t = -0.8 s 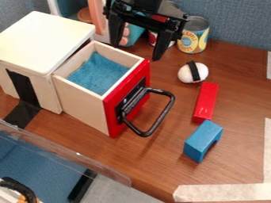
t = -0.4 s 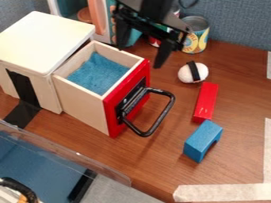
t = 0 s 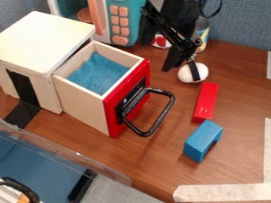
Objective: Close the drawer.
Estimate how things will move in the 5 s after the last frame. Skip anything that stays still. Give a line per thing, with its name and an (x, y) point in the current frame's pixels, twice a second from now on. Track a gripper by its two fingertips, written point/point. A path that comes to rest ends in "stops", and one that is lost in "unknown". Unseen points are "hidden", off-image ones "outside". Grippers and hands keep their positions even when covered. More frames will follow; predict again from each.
wooden drawer with red front: (104, 88) (104, 88) (104, 88) (104, 88) (105, 88) (105, 88) (105, 87) (104, 87) (102, 86) (97, 84) (93, 81)
black robot gripper: (144, 44)/(165, 71) (171, 53)/(180, 83) (185, 81)/(183, 113) (176, 95)/(173, 129) (175, 101)/(171, 135) (173, 103)/(171, 136) (172, 102)/(170, 135) (173, 104)/(170, 137) (174, 107)/(171, 141) (168, 107)/(165, 141) (163, 107)/(160, 141)

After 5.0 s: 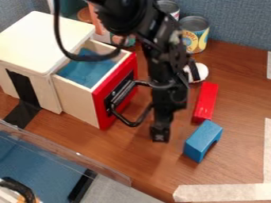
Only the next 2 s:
wooden drawer with red front: (93, 81) (76, 76) (60, 70) (54, 68) (54, 68)
black robot gripper: (163, 107)/(160, 141) (142, 103)/(138, 136) (121, 98)/(117, 131) (126, 100)/(130, 130) (139, 104)/(152, 131)

